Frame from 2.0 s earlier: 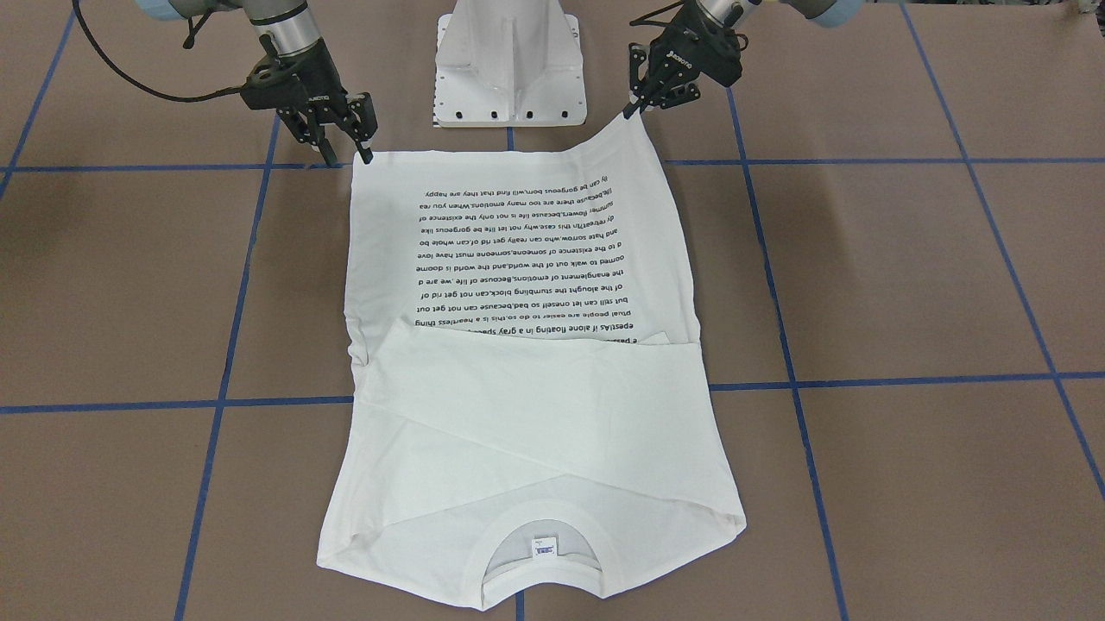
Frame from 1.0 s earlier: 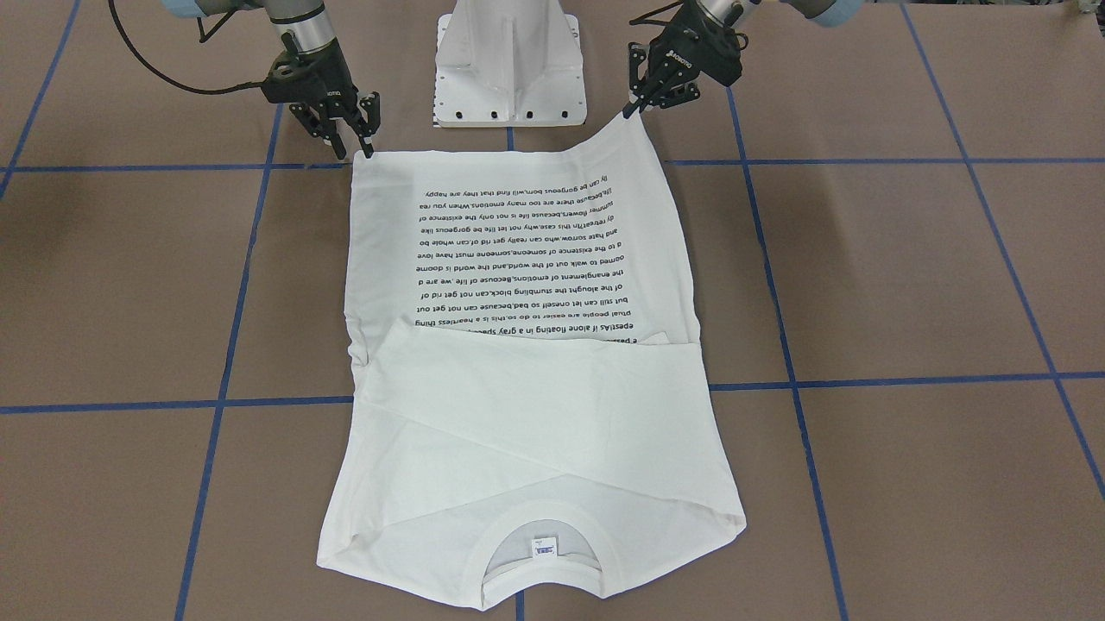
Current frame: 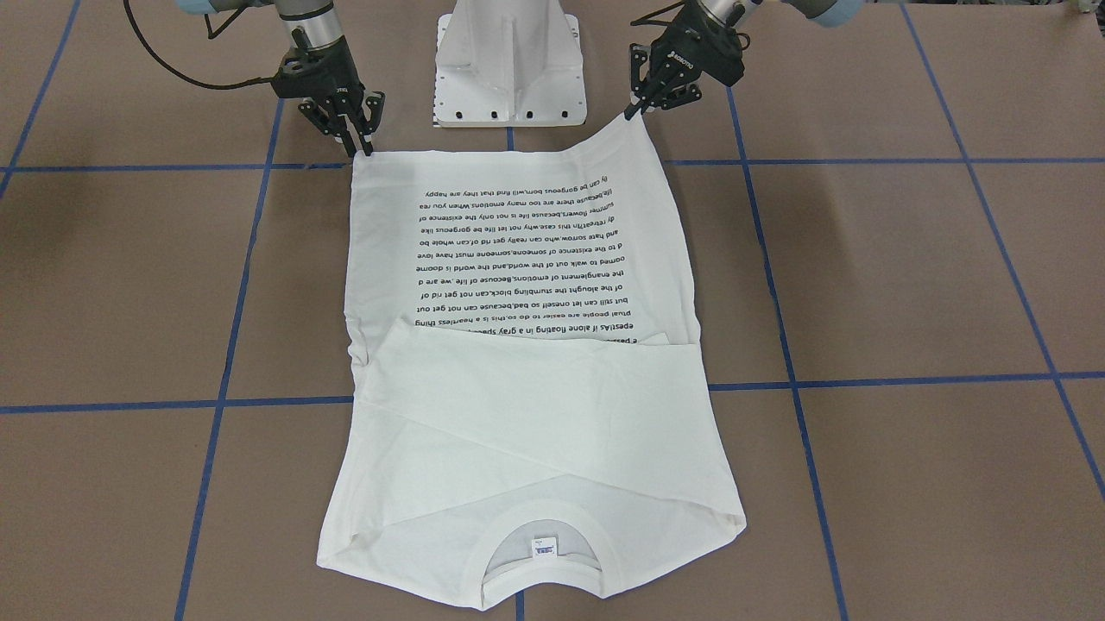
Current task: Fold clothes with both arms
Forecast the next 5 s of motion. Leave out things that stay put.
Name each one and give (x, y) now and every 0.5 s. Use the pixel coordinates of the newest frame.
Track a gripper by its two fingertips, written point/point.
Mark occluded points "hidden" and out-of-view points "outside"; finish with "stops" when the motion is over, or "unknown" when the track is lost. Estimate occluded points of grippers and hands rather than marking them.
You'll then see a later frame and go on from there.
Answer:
white T-shirt: (527, 369) (527, 366) (525, 358) (518, 338) (512, 317) (509, 319) (511, 352) (514, 386) stops
robot's left gripper: (627, 121)/(626, 120) (628, 121)/(626, 120) (632, 102)/(630, 101) (654, 47)/(653, 46) (659, 101)/(657, 100) (691, 213)/(689, 212) (712, 313)/(709, 312) (703, 402)/(700, 401) (705, 441)/(702, 440) (692, 434)/(689, 434) (698, 432)/(684, 428)
robot's right gripper: (371, 156)/(354, 157) (363, 156)/(362, 157) (350, 109)/(349, 109) (316, 31)/(315, 31) (311, 66)/(310, 66) (256, 165)/(255, 165) (277, 288)/(275, 288) (302, 380)/(301, 380) (296, 444)/(295, 444) (316, 440)/(314, 440) (338, 446)/(290, 437)

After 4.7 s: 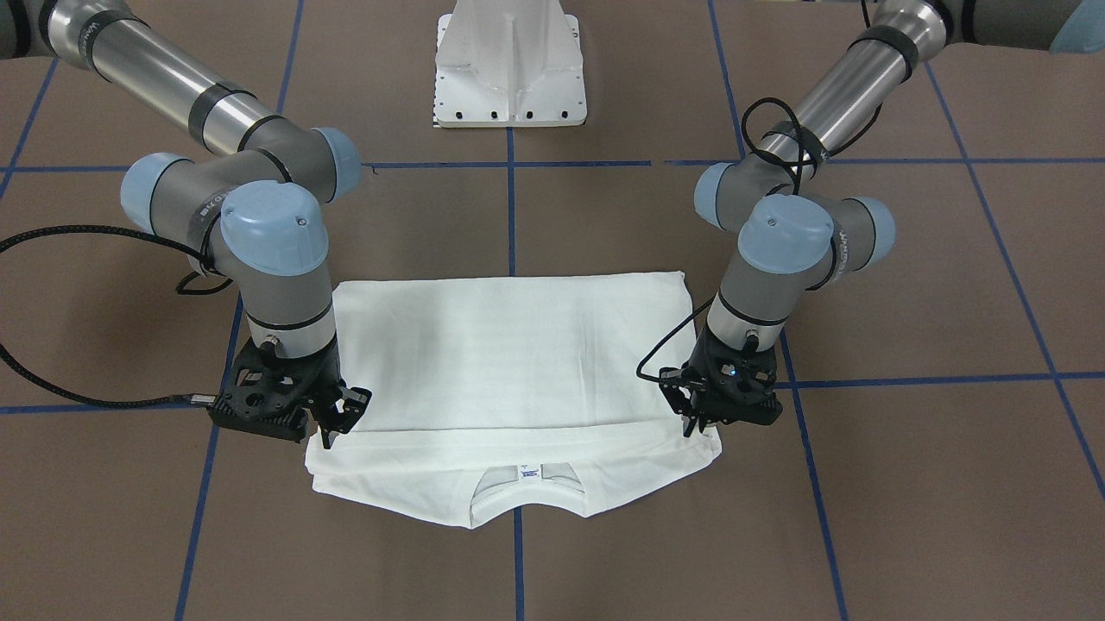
white T-shirt: (514, 392) (514, 392) (514, 392) (514, 392) (514, 392) (533, 394) (578, 399) (628, 416) (679, 439) (696, 447) (696, 447)
robot's left gripper: (692, 434)/(688, 433) (717, 415)/(682, 403) (741, 335)/(684, 313) (710, 300)/(670, 283) (689, 289)/(658, 276) (666, 280)/(661, 277) (731, 312)/(729, 311) (886, 458)/(883, 457) (896, 546)/(888, 544) (934, 542)/(856, 518) (932, 524)/(852, 497)
robot's right gripper: (327, 442)/(306, 439) (348, 443)/(280, 431) (353, 443)/(281, 433) (354, 443)/(282, 434) (354, 442)/(282, 434) (354, 442)/(283, 434) (354, 442)/(282, 434) (358, 441)/(287, 432) (377, 434)/(306, 425) (455, 425)/(388, 416) (547, 445)/(485, 438)

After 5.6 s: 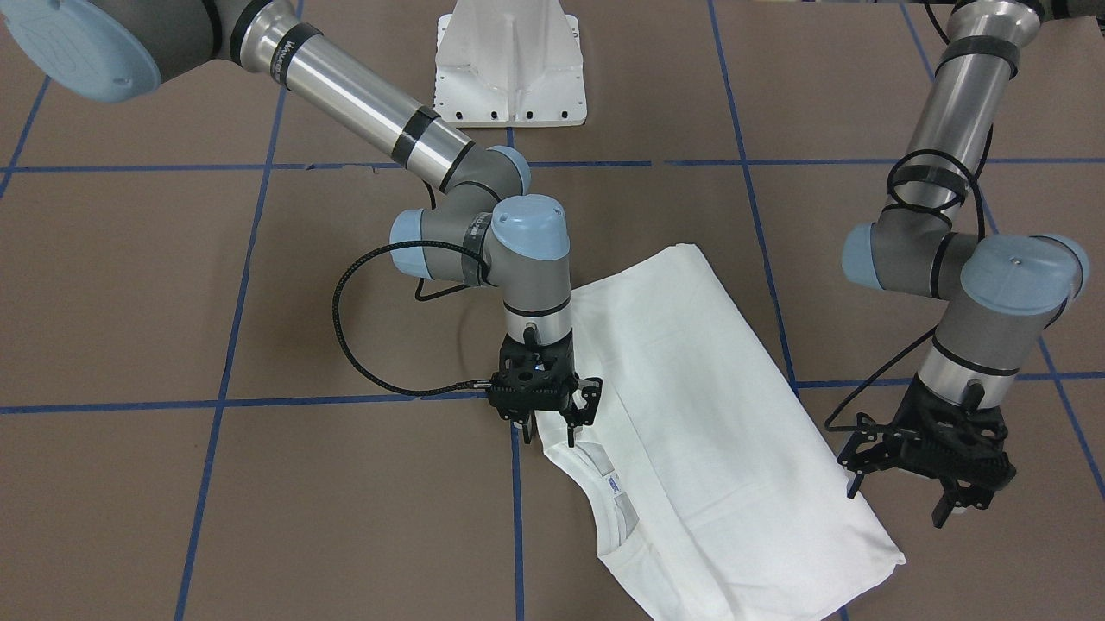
white T-shirt: (696, 447) (696, 447) (680, 442) (653, 433) (599, 411) (533, 383) stops
robot's left gripper: (933, 522)/(853, 494) (935, 520)/(855, 493) (935, 519)/(856, 492) (930, 518)/(851, 490) (922, 515)/(845, 486) (919, 512)/(842, 483) (915, 510)/(839, 480) stops
robot's right gripper: (572, 443)/(529, 440) (569, 440)/(533, 438) (552, 438)/(549, 438) (533, 401)/(530, 401) (458, 324)/(456, 324) (411, 297)/(409, 297) (432, 297)/(401, 297) (479, 264)/(417, 263) (503, 240)/(447, 240) (485, 241)/(437, 239) (463, 231)/(416, 229)

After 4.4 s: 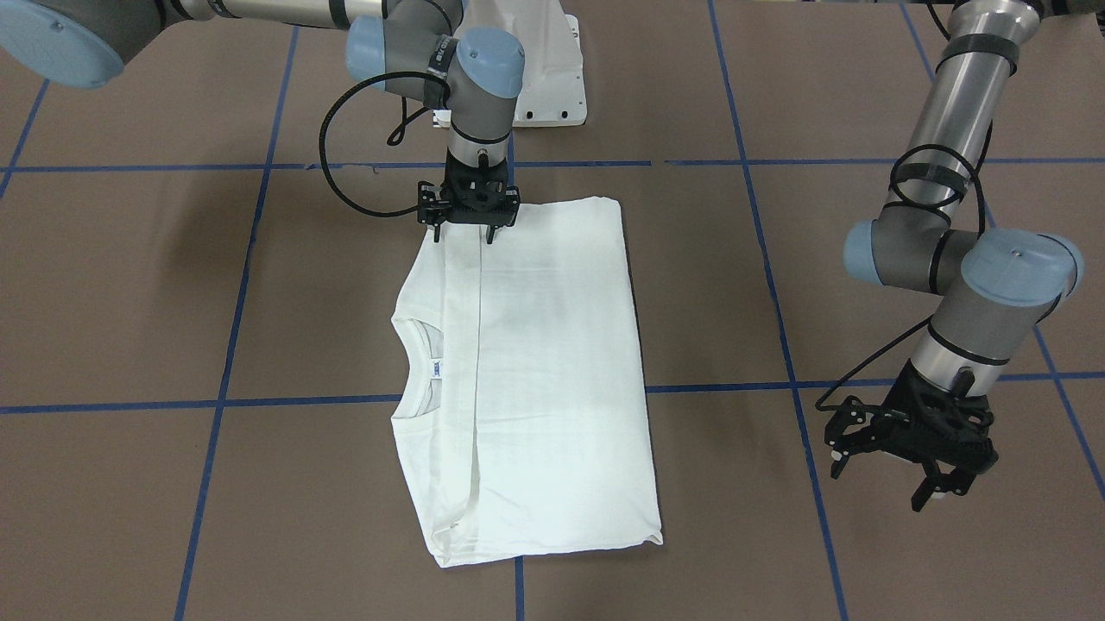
robot's left gripper: (911, 506)/(836, 475) (912, 504)/(838, 474) (911, 504)/(837, 473) (910, 503)/(835, 472) (904, 500)/(831, 468) (901, 497)/(829, 465) (900, 497)/(828, 465) (900, 497)/(828, 465) (875, 479)/(807, 444) (796, 379)/(737, 346) (697, 241)/(650, 208)
robot's right gripper: (487, 240)/(439, 239) (467, 233)/(420, 231) (410, 226)/(362, 223) (393, 225)/(351, 224) (444, 265)/(399, 269) (463, 330)/(419, 334) (446, 340)/(401, 343) (357, 360)/(308, 362) (344, 346)/(273, 352) (358, 298)/(292, 307) (353, 223)/(299, 232)

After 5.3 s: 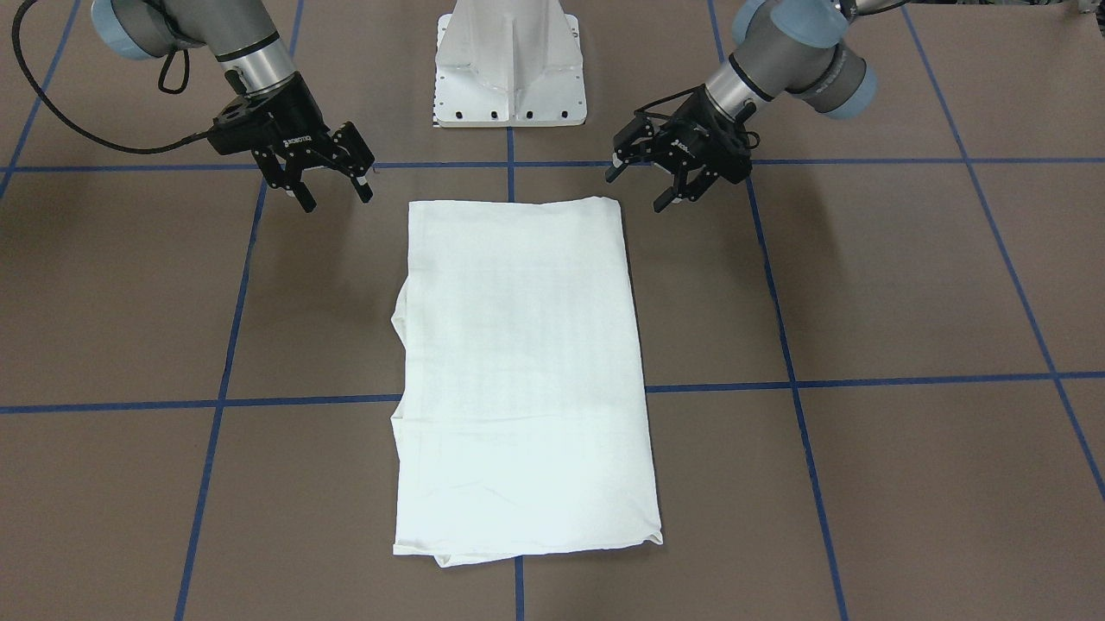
robot's left gripper: (654, 210)/(609, 182) (632, 215)/(589, 193) (617, 222)/(589, 209) (617, 221)/(587, 208) (610, 220)/(590, 212) (598, 215)/(597, 214) stops
robot's right gripper: (367, 203)/(315, 212) (371, 200)/(319, 209) (372, 200)/(320, 209) (372, 200)/(320, 209) (371, 201)/(319, 210) (380, 200)/(333, 203) (440, 208)/(400, 198) (462, 215)/(423, 198) (461, 216)/(424, 197) (466, 219)/(429, 199) (468, 222)/(434, 204)

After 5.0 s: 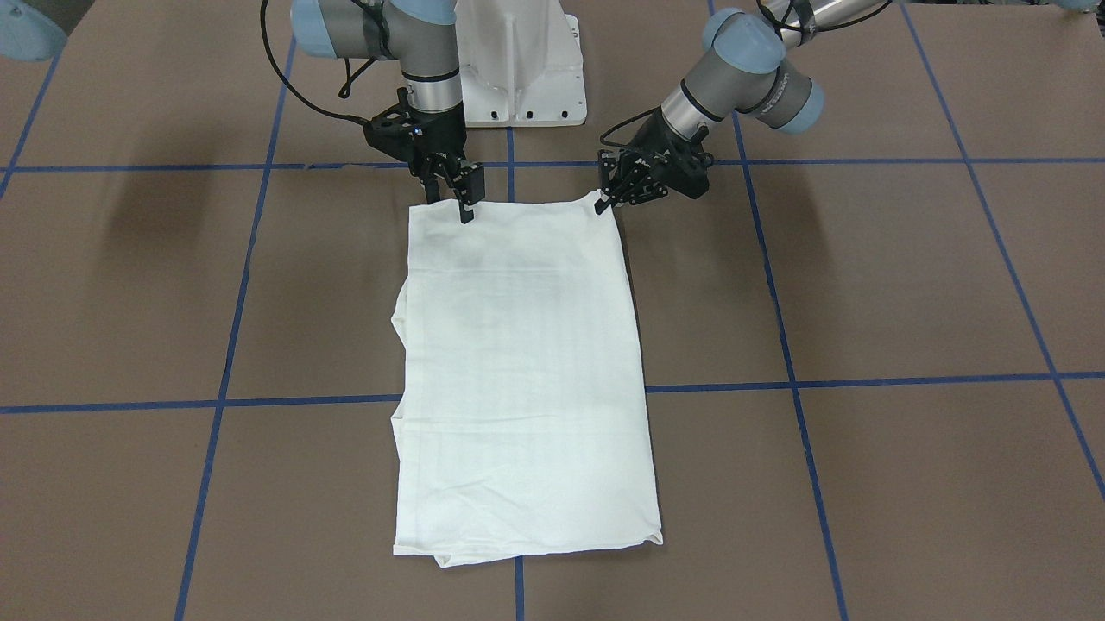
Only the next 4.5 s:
white T-shirt: (523, 383) (523, 383) (523, 383) (524, 371) (525, 355) (520, 326) (513, 290) (511, 279) (516, 303) (521, 327)
robot's left gripper: (597, 213)/(596, 213) (597, 212)/(596, 212) (597, 212)/(596, 212) (596, 212)/(595, 211) (590, 191)/(589, 191) (588, 113)/(587, 112) (583, 95)/(582, 94) (583, 204)/(582, 204) (613, 321)/(612, 321) (622, 367)/(621, 367)
robot's right gripper: (468, 222)/(434, 204) (467, 225)/(436, 208) (475, 227)/(443, 209) (462, 228)/(456, 224) (454, 213)/(451, 211) (433, 116)/(429, 115) (418, 120)/(415, 119) (432, 185)/(428, 184) (435, 257)/(431, 255) (452, 324)/(447, 322)

